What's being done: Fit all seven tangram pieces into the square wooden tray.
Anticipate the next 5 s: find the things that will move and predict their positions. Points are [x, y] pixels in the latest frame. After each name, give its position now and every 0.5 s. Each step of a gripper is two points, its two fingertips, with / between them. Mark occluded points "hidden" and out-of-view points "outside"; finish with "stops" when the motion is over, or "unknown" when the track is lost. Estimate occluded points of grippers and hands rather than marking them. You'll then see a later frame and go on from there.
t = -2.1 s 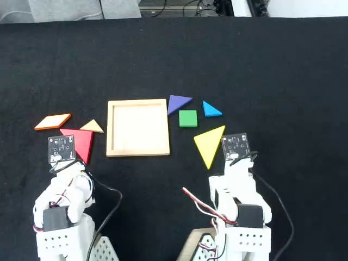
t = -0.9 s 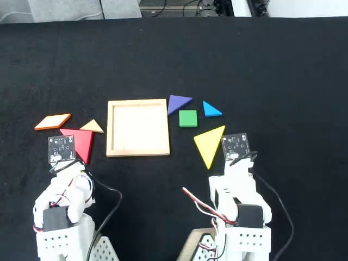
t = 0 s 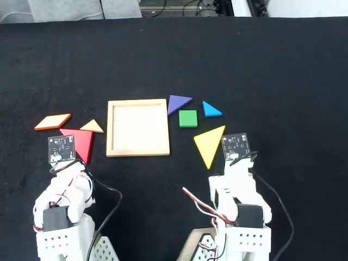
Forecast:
left gripper: [72, 165]/[76, 164] [72, 165]/[76, 164] [71, 154]/[75, 153] [59, 136]/[62, 136] [43, 121]/[46, 121] [46, 127]/[51, 122] [52, 138]/[63, 122] [58, 149]/[74, 121] [64, 155]/[82, 120] [67, 152]/[82, 119] [68, 150]/[82, 117]
right gripper: [231, 163]/[234, 163] [231, 163]/[234, 163] [231, 162]/[234, 162] [227, 138]/[231, 138] [226, 130]/[230, 130] [226, 135]/[229, 135] stops

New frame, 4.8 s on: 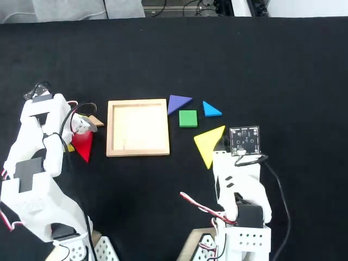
large red triangle: [80, 140] [79, 140] [82, 126] [116, 122] [123, 124] [124, 125] [124, 125] [122, 126] [118, 131] stops
left gripper: [67, 151]/[82, 117] [68, 149]/[82, 116] [73, 127]/[95, 105] [104, 123]/[127, 108] [110, 122]/[136, 107] [120, 115]/[148, 101] [118, 113]/[145, 98] [125, 115]/[151, 100] [118, 115]/[143, 99] [118, 111]/[144, 95] [80, 130]/[103, 119]

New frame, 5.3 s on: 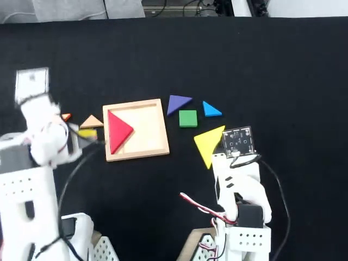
large yellow triangle: [209, 144] [209, 144] [209, 144] [209, 144] [209, 144] [209, 144] [209, 144] [204, 149] [196, 157] stops
left gripper: [57, 141]/[79, 133] [61, 167]/[83, 159] [64, 166]/[77, 161] [67, 166]/[73, 163] stops
right gripper: [223, 138]/[227, 138] [223, 140]/[227, 140] [225, 136]/[229, 136] [222, 128]/[226, 127] [218, 122]/[222, 121] [222, 127]/[226, 126] [226, 131]/[230, 130] [222, 144]/[226, 143] [210, 160]/[215, 157] [198, 162]/[207, 149] [195, 166]/[207, 147]

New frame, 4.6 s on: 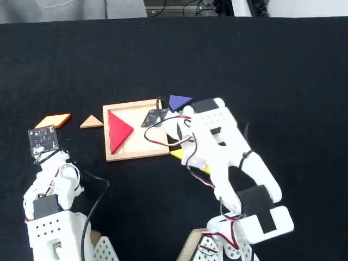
large yellow triangle: [196, 157] [196, 157] [196, 157] [196, 156] [196, 156] [196, 155] [189, 145] [159, 138] [140, 136] [138, 139] [137, 139]
right gripper: [195, 165]/[206, 148] [195, 166]/[208, 146] [193, 166]/[205, 144] [193, 165]/[204, 143] [193, 164]/[204, 142] [192, 163]/[203, 142] [187, 153]/[197, 132] [160, 147]/[162, 124] [142, 146]/[139, 121] [139, 149]/[136, 125] [140, 146]/[137, 123]

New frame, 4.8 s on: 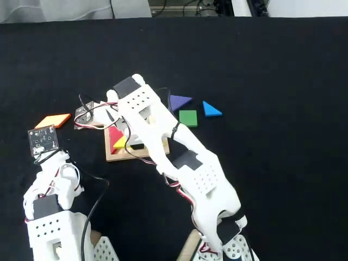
large yellow triangle: [138, 138] [137, 140] [136, 142] [135, 144] [135, 144] [135, 144] [135, 144] [135, 144] [135, 144] [136, 144] [138, 146]
right gripper: [139, 148]/[135, 124] [141, 142]/[140, 122] [143, 136]/[144, 120] [146, 130]/[149, 117] [153, 119]/[158, 113] [172, 98]/[178, 95] [186, 123]/[191, 120] [171, 120]/[177, 117] [157, 123]/[163, 120] [159, 126]/[165, 123] [164, 130]/[170, 127]

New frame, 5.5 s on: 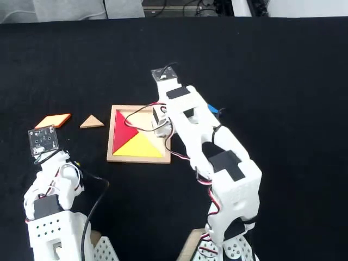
orange parallelogram: [53, 122] [53, 122] [53, 122] [53, 122] [53, 122] [53, 122] [53, 122] [52, 122] [51, 125] [77, 128] [123, 131]
left gripper: [67, 166]/[73, 164] [60, 171]/[77, 163] [44, 153]/[61, 156] [38, 145]/[49, 164] [40, 128]/[52, 146] [44, 116]/[57, 132] [48, 114]/[62, 130] [48, 116]/[59, 131] [46, 120]/[56, 134] [71, 124]/[85, 134] [115, 129]/[134, 128]
right gripper: [165, 133]/[171, 130] [169, 123]/[175, 121] [206, 136]/[212, 134] [206, 145]/[212, 144] [207, 143]/[213, 142] [208, 141]/[213, 140] [207, 142]/[213, 141] [207, 144]/[212, 143] [207, 144]/[212, 143] [214, 144]/[219, 143] [225, 143]/[231, 143]

